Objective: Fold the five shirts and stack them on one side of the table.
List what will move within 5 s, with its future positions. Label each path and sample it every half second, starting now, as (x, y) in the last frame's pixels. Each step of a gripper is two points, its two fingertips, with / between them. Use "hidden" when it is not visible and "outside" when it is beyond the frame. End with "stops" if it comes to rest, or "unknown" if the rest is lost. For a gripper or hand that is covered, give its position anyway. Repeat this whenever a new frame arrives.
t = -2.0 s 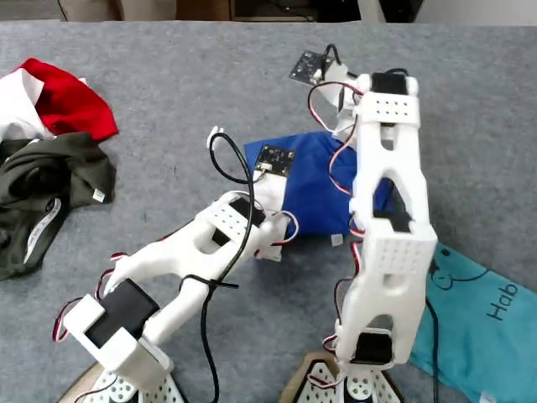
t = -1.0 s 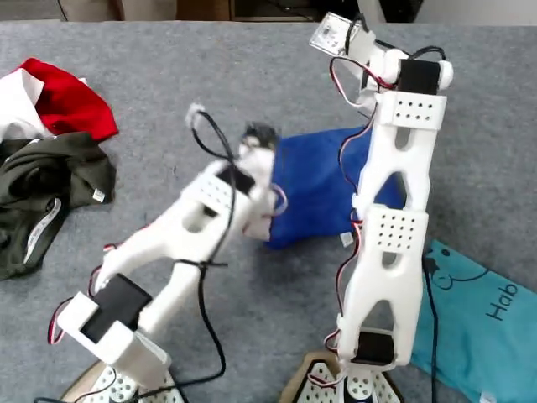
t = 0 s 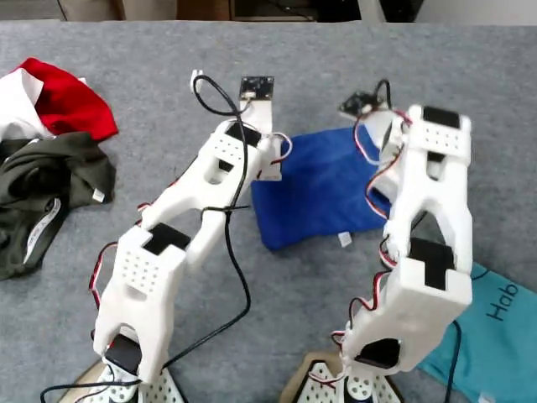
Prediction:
blue shirt: (324, 185) (324, 185) (323, 185) (320, 185) (320, 185) (319, 185) (318, 185) (355, 195) (422, 256) (463, 300) (472, 309)
left gripper: (268, 176)/(260, 176) (268, 176)/(259, 176) (268, 163)/(260, 160) (255, 154)/(247, 152) (251, 151)/(243, 149) (249, 149)/(241, 148) (249, 149)/(241, 148) (249, 147)/(241, 146) stops
right gripper: (384, 194)/(392, 190) (394, 209)/(401, 205) (404, 201)/(411, 196) (378, 212)/(387, 214) (362, 193)/(377, 202) (356, 188)/(373, 198) (360, 189)/(369, 194) (401, 184)/(408, 189) (482, 256)/(486, 263) outside outside

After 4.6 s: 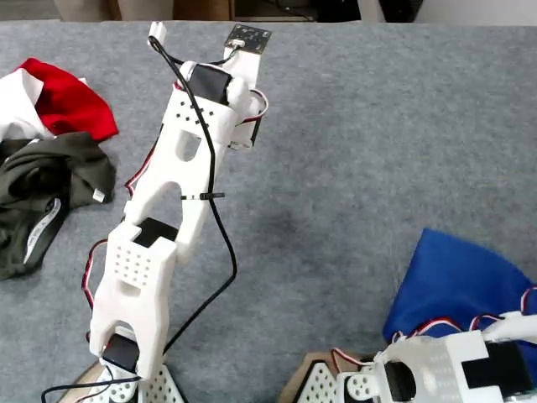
blue shirt: (470, 307) (472, 309) (474, 314) stops
dark olive printed shirt: (44, 196) (44, 196) (44, 196) (44, 196) (44, 196) (44, 196) (44, 196) (44, 196) (59, 197) (118, 208) (178, 218)
left gripper: (249, 147)/(241, 145) (248, 143)/(240, 141) (248, 144)/(240, 142) (238, 141)/(229, 139) (212, 131)/(203, 130) (186, 122)/(177, 121) (119, 125)/(106, 130) (31, 185)/(6, 205) (39, 197)/(31, 203) (132, 211)/(125, 213) (226, 225)/(218, 224)
right gripper: outside outside outside outside outside outside outside (366, 171)/(393, 173) (355, 157)/(378, 154) (400, 163)/(423, 164) (445, 170)/(467, 173)

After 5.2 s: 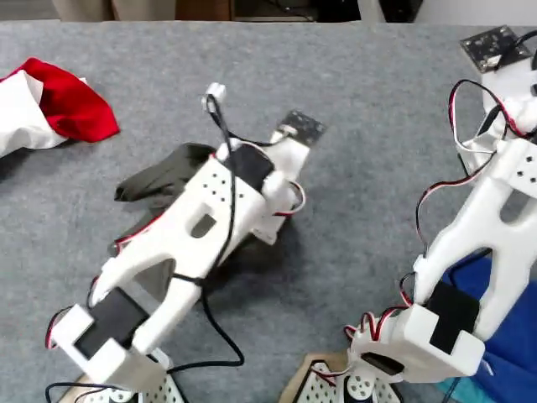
dark olive printed shirt: (201, 222) (206, 223) (206, 223) (210, 219) (218, 213) (218, 213) (218, 213) (218, 208) (216, 194) (228, 179) (240, 178)
left gripper: (263, 231)/(256, 228) (176, 195)/(146, 204) (40, 201)/(11, 225) (21, 233)/(0, 260) (21, 233)/(0, 260) (21, 233)/(0, 260) (59, 233)/(29, 256) (154, 221)/(123, 234) (192, 239)/(165, 246) (184, 267)/(164, 271) (157, 207)/(134, 216)
right gripper: (463, 172)/(485, 177) (371, 172)/(394, 169) (233, 210)/(253, 193) (218, 212)/(230, 197) (297, 157)/(311, 146) (323, 168)/(342, 158) (284, 243)/(307, 231) (291, 218)/(304, 211) (293, 173)/(301, 168) (284, 140)/(293, 134) (303, 139)/(323, 129)

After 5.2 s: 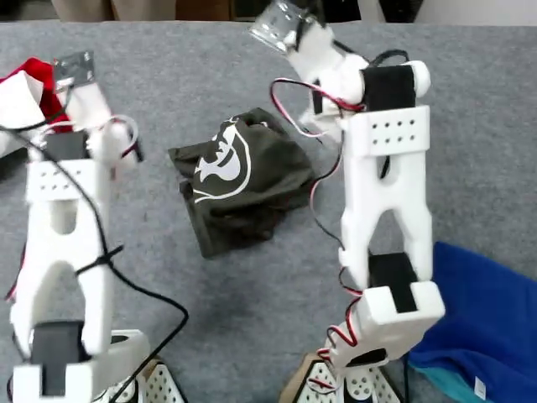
dark olive printed shirt: (242, 181) (242, 181) (241, 182) (240, 184) (224, 217) (214, 235) (213, 239) (213, 241) (211, 240) (193, 238) (166, 239)
left gripper: (142, 161)/(115, 175) (202, 170)/(174, 174) (206, 179)/(189, 179) (189, 195)/(181, 195) (168, 240)/(158, 239) (154, 260)/(133, 264) (163, 180)/(127, 183) (226, 172)/(190, 172) (181, 176)/(173, 176) (107, 178)/(100, 181) (36, 219)/(30, 225)
right gripper: (320, 143)/(346, 130) (306, 178)/(330, 164) (303, 196)/(318, 187) (308, 203)/(316, 198) (317, 245)/(339, 234) (331, 267)/(357, 250) (338, 243)/(363, 226) (332, 230)/(358, 212) (332, 230)/(358, 212) (326, 228)/(352, 210) (265, 202)/(290, 186)

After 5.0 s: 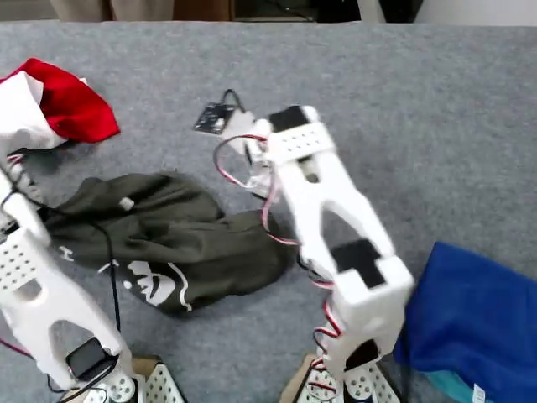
dark olive printed shirt: (166, 239) (162, 243) (157, 247) (154, 249) (154, 249) (155, 249) (162, 239) (171, 224) stops
left gripper: (36, 219)/(30, 225) (31, 233)/(26, 239) (26, 246)/(21, 253) (25, 252)/(20, 260) (28, 246)/(22, 253) (29, 243)/(23, 251) (29, 243)/(23, 251) (29, 245)/(23, 253) stops
right gripper: (265, 202)/(290, 186) (263, 202)/(288, 187) (261, 202)/(286, 187) (249, 207)/(272, 193) (220, 221)/(240, 204) (214, 222)/(227, 211) (242, 190)/(250, 184) (295, 165)/(314, 154) (268, 170)/(293, 155) (263, 217)/(278, 207) (272, 235)/(280, 229)

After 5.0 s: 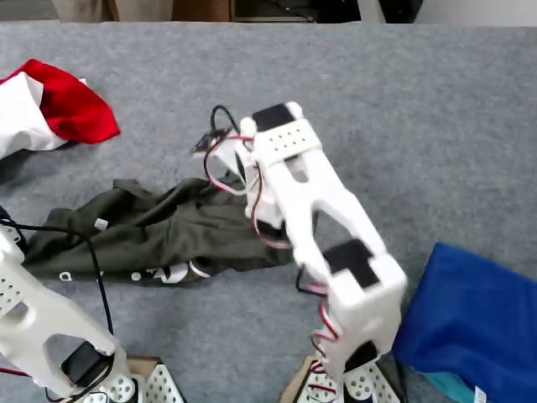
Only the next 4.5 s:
dark olive printed shirt: (171, 226) (177, 240) (180, 245) (180, 246) (180, 246) (180, 246) (180, 246) (180, 246) (177, 242) (172, 237)
right gripper: (272, 235)/(280, 229) (285, 303)/(293, 297) (277, 290)/(291, 279) (253, 267)/(272, 251) (235, 264)/(251, 248) (225, 263)/(241, 247) (221, 260)/(238, 243) (214, 262)/(229, 246) (204, 251)/(213, 241) (199, 227)/(206, 220)

